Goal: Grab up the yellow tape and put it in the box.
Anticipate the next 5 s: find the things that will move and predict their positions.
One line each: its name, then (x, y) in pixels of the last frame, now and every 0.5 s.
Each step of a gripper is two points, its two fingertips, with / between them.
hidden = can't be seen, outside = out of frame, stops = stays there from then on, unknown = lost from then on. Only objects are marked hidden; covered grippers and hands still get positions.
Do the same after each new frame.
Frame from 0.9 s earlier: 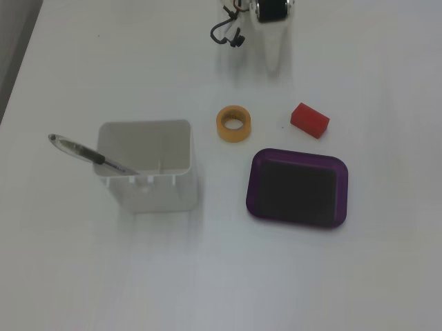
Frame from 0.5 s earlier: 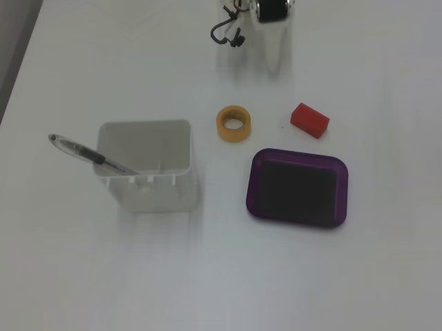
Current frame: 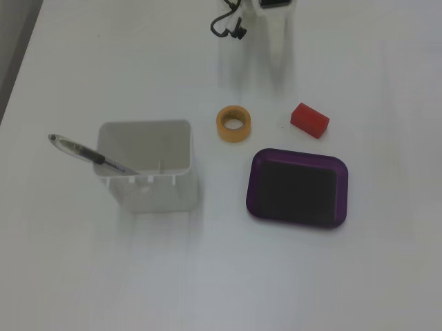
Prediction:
yellow tape roll: (233, 124) (233, 124) (233, 124) (233, 123) (231, 121) (253, 103) (308, 60) (306, 139) (300, 174) (296, 179) (296, 179)
gripper: (278, 53)/(278, 53) (252, 42)/(252, 42) (247, 88)/(247, 102) (230, 97)/(229, 111) (233, 96)/(231, 111) (253, 92)/(253, 92) (303, 54)/(303, 54) (313, 127)/(313, 127) (294, 161)/(294, 162) (288, 160)/(292, 170) (293, 77)/(298, 85)

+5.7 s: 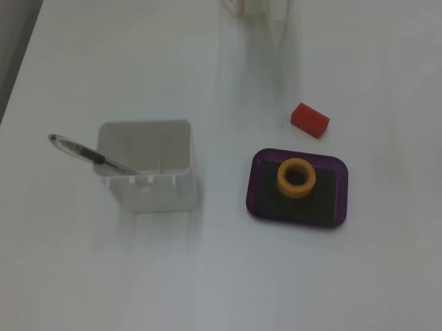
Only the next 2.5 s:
gripper: (273, 26)/(277, 32) (270, 61)/(273, 66) (271, 69)/(271, 74) (272, 76)/(272, 79) (272, 74)/(272, 75) (272, 74)/(272, 74)

